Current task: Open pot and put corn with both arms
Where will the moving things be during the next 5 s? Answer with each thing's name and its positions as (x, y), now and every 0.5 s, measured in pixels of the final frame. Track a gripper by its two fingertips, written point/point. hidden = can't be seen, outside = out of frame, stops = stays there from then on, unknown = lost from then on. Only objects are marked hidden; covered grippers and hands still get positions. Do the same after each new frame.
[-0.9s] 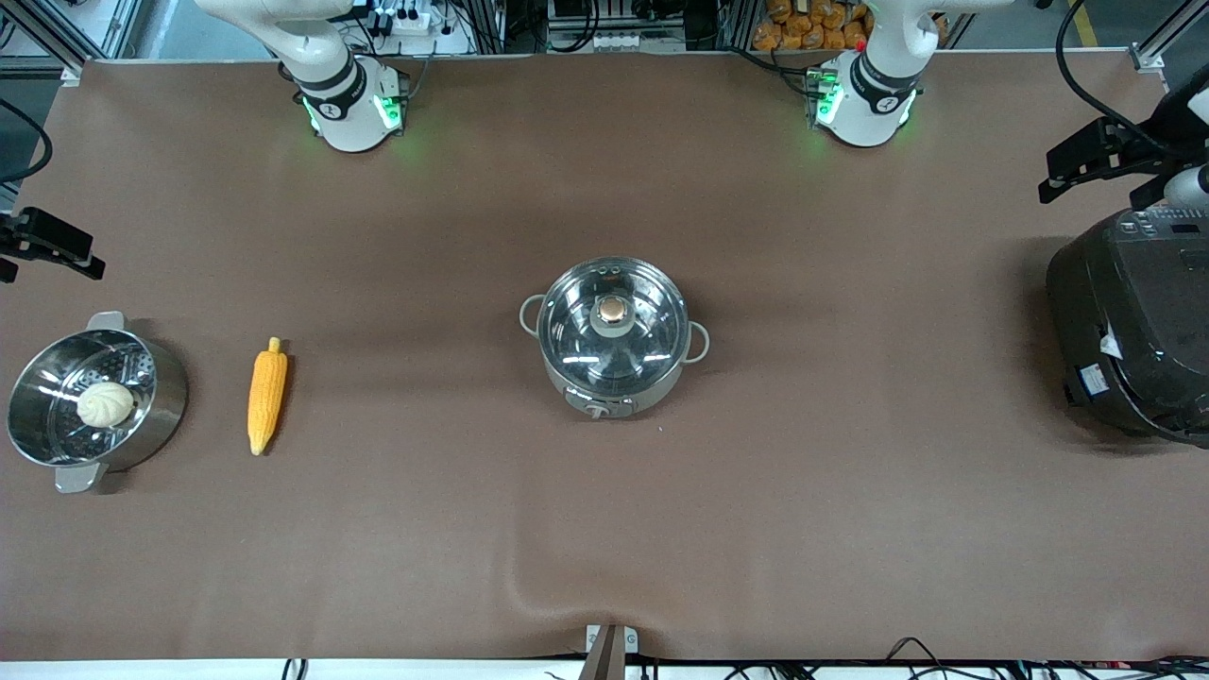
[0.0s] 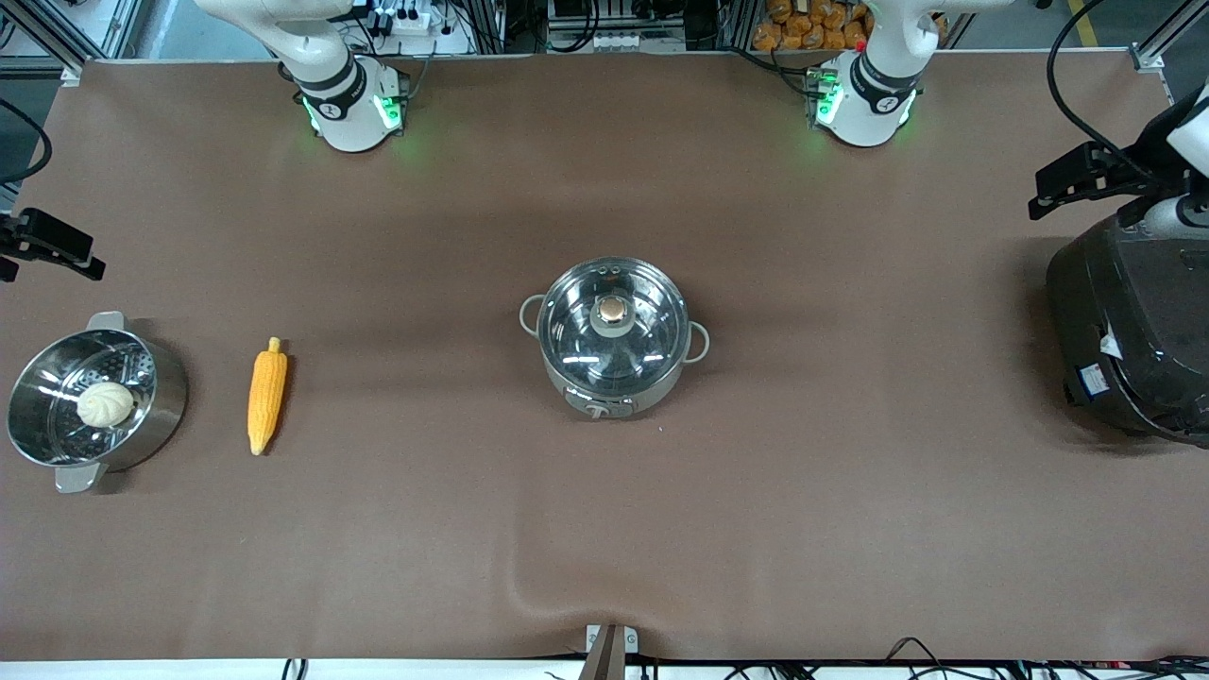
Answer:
glass pot lid with knob: (612, 323) (612, 323) (612, 323) (612, 323) (612, 323) (612, 323) (637, 332) (692, 360) (766, 403) (839, 446) (822, 455)
yellow corn cob: (266, 395) (266, 395) (266, 395) (266, 395) (266, 395) (266, 395) (258, 399) (291, 396) (387, 381) (484, 366) (623, 317)
robot's left gripper: (1033, 214)/(1115, 219) (918, 233)/(994, 238) (819, 261)/(891, 263) (646, 300)/(708, 293) (586, 306)/(642, 300) (589, 312)/(627, 306) (593, 312)/(622, 307) (706, 351)/(737, 339) (806, 394)/(835, 381) (833, 439)/(858, 427) (813, 451)/(836, 440)
robot's right gripper: (20, 275)/(100, 273) (39, 290)/(117, 288) (127, 355)/(193, 354) (210, 381)/(265, 380) (244, 396)/(294, 393) (243, 394)/(290, 391) (254, 396)/(277, 394) (232, 395)/(255, 391) (316, 402)/(338, 397) (472, 358)/(495, 353) (611, 309)/(633, 306)

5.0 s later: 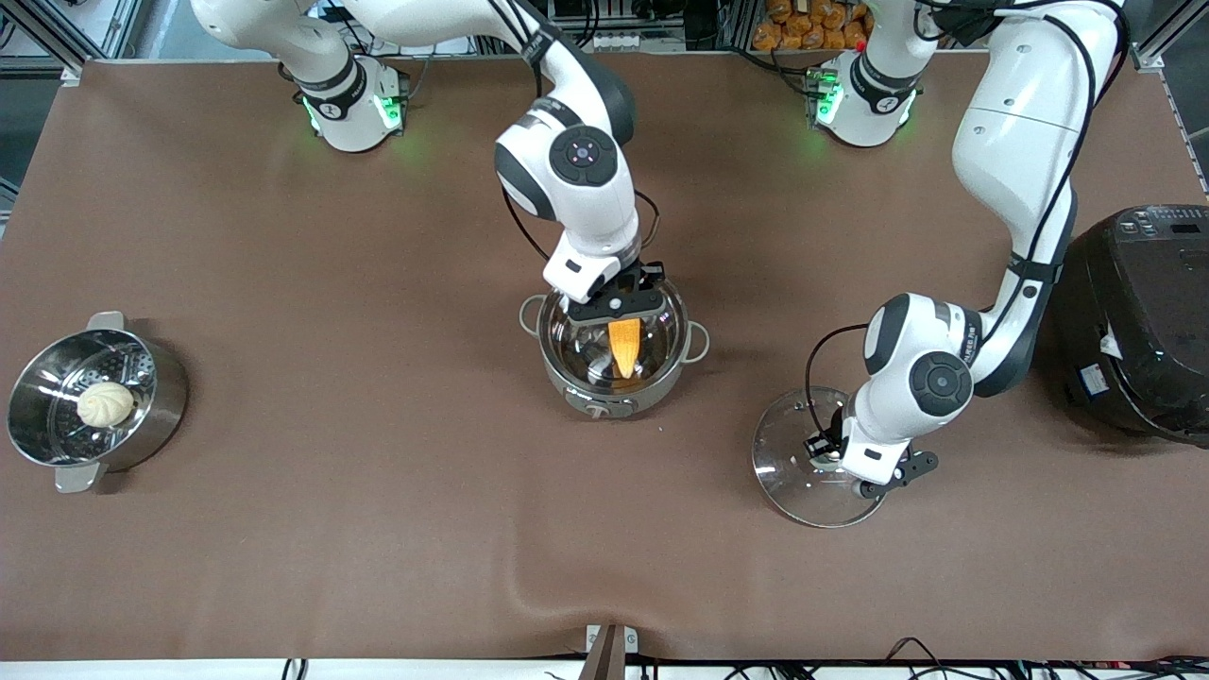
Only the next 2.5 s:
robot's left gripper: (813, 451)/(836, 440) (812, 453)/(854, 434) (910, 393)/(972, 374) (970, 269)/(1046, 263) (972, 216)/(1053, 217) (991, 224)/(1074, 229)
robot's right gripper: (611, 309)/(633, 306) (606, 320)/(628, 317) (580, 327)/(624, 323) (469, 356)/(529, 357) (257, 353)/(322, 361) (75, 275)/(151, 280)

